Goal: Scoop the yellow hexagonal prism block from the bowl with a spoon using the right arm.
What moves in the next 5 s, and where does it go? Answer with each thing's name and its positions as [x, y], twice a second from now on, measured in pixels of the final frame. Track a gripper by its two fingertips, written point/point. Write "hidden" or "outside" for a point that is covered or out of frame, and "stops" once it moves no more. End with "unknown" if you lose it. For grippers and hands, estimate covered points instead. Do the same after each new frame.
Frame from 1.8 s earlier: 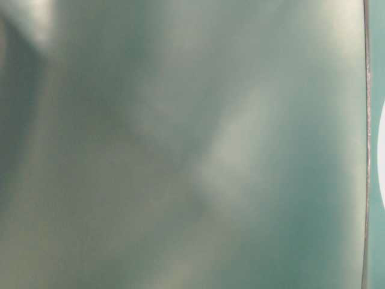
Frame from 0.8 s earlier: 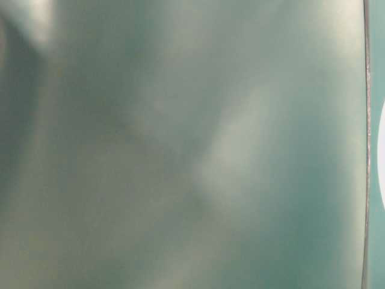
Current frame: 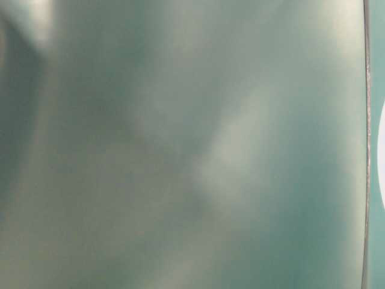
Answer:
red plastic spoon: hidden hidden hidden hidden [363, 55] [357, 66] [350, 79] [343, 92] [358, 79] [373, 71] [373, 82]
robot's right gripper: outside outside outside outside outside [299, 44]/[301, 50] [283, 59]/[291, 64] [310, 82]/[312, 86] [338, 79]/[336, 81] [374, 78]/[368, 79] outside/[383, 94]

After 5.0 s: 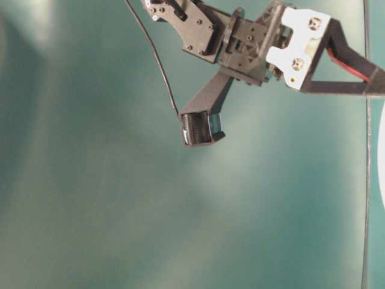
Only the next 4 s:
red plastic spoon: [373, 82] [375, 98] [374, 120] [373, 129] [371, 133] [352, 138] [294, 126] [266, 109] [260, 110]
yellow hexagonal prism block: hidden hidden hidden hidden hidden [369, 197] [297, 173] [265, 153] [258, 155]
robot's right gripper: outside/[383, 95] outside outside/[381, 138] outside/[377, 144] [379, 147]/[370, 142] [333, 131]/[329, 126] [265, 97]/[267, 96] [244, 78]/[248, 81] [236, 79]/[242, 83]

